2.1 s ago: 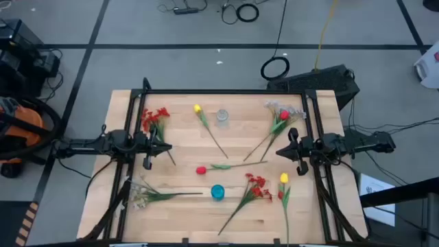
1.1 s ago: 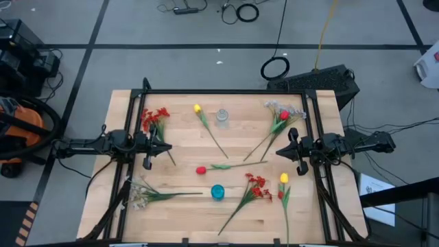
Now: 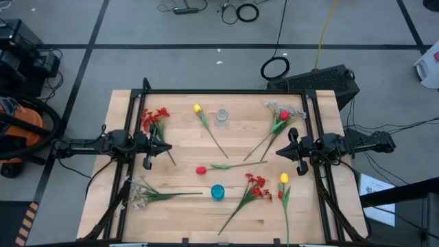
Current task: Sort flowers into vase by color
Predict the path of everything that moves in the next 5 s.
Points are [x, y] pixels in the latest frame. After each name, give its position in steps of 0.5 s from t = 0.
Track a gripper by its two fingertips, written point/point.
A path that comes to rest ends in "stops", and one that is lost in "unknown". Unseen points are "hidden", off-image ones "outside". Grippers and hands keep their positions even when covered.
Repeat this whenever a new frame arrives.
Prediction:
robot's left gripper: [172, 147]/[172, 148] [172, 147]/[172, 148] [170, 143]/[170, 144] [175, 129]/[175, 129] [191, 133]/[191, 133] [192, 143]/[192, 143] [179, 139]/[179, 140] [167, 134]/[174, 135] [152, 137]/[161, 136] [156, 136]/[163, 135] [156, 136]/[163, 135]

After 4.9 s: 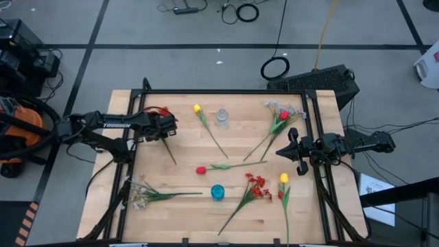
red flower bunch: [158, 127] [160, 126] [164, 127] [171, 129] [189, 137] [200, 114] [199, 93] [209, 89] [215, 86] stops
robot's left gripper: [156, 136]/[162, 135] [157, 136]/[163, 135] [161, 138]/[162, 138] [165, 141]/[166, 141] [185, 147]/[185, 147] [199, 130]/[200, 130] [201, 103]/[201, 103] [213, 97]/[213, 97] [217, 91]/[217, 91] stops

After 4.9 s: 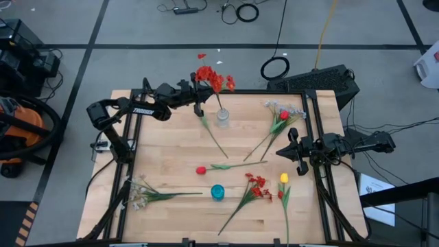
red flower bunch: [215, 84] [219, 86] [222, 88] stops
robot's left gripper: [217, 88]/[217, 89] [219, 92]/[219, 93] [220, 93]/[220, 95] [217, 96]/[219, 102] [206, 96]/[207, 102] [189, 100]/[192, 105] [172, 124]/[177, 126] [176, 139]/[181, 141] [180, 140]/[184, 145] [177, 140]/[179, 146] [175, 144]/[176, 149]
robot's right gripper: [276, 153]/[276, 153] [276, 153]/[276, 153] [276, 153]/[276, 153] [276, 153]/[276, 153] [276, 153]/[276, 153] [276, 153]/[276, 153] [276, 153]/[276, 153] [276, 145]/[276, 145] [270, 122]/[270, 122] [275, 127]/[276, 127] [271, 139]/[276, 141]

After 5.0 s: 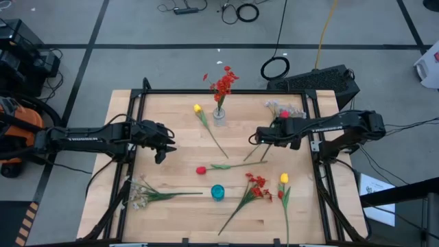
red tulip: [272, 130] [272, 130] [275, 129] [269, 116] [257, 100] [248, 95] [240, 93] [231, 90] [227, 90] [227, 92] [228, 98]
robot's left gripper: [175, 144]/[176, 149] [175, 144]/[176, 149] [176, 143]/[177, 148] [176, 142]/[178, 147] [177, 139]/[179, 145] [177, 138]/[179, 143] stops
robot's right gripper: [271, 139]/[276, 141] [269, 131]/[274, 134] [267, 131]/[271, 133] [265, 125]/[265, 125] [259, 104]/[259, 104] [246, 99]/[246, 99] [232, 91]/[232, 91] [224, 90]/[224, 90] [227, 88]/[227, 88] [224, 94]/[224, 94] [223, 100]/[225, 97]

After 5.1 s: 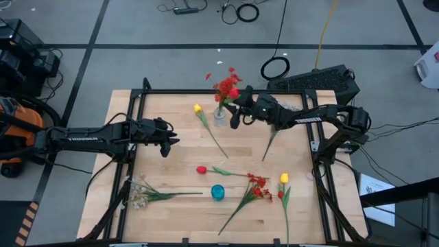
robot's left gripper: [177, 135]/[179, 140] [177, 135]/[179, 140] [176, 136]/[179, 141] [175, 137]/[179, 140] [184, 144]/[189, 144] [187, 157]/[194, 156] [183, 178]/[189, 176] [181, 205]/[188, 203] [183, 201]/[190, 199] [181, 191]/[188, 193] [182, 190]/[187, 195]
robot's right gripper: [221, 104]/[223, 100] [228, 114]/[231, 107] [252, 128]/[256, 125] [264, 140]/[267, 138] [271, 143]/[273, 141] [278, 145]/[280, 143] [282, 141]/[284, 140] [285, 144]/[286, 142] [284, 144]/[284, 141] [281, 142]/[281, 140] [279, 141]/[280, 139]

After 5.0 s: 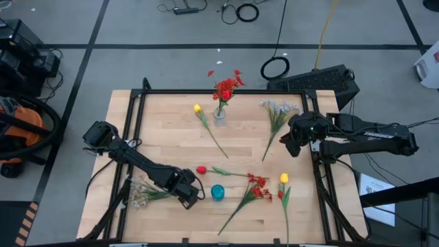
white flower bunch: [152, 193] [153, 193] [161, 191] [168, 188] [175, 184] [180, 173] [184, 162] [187, 156] stops
robot's left gripper: [182, 190]/[187, 195] [180, 191]/[183, 197] [173, 189]/[175, 196] [177, 196]/[177, 197] [183, 191]/[183, 191] [179, 171]/[178, 171] [187, 168]/[183, 171] [177, 166]/[175, 173] [178, 177]/[185, 179] [183, 170]/[190, 169] [184, 170]/[191, 168]
robot's right gripper: [279, 141]/[280, 139] [278, 137]/[279, 136] [273, 138]/[275, 137] [273, 139]/[275, 137] [273, 139]/[274, 137] [271, 137]/[273, 135] [271, 135]/[273, 133] [273, 135]/[275, 133] stops

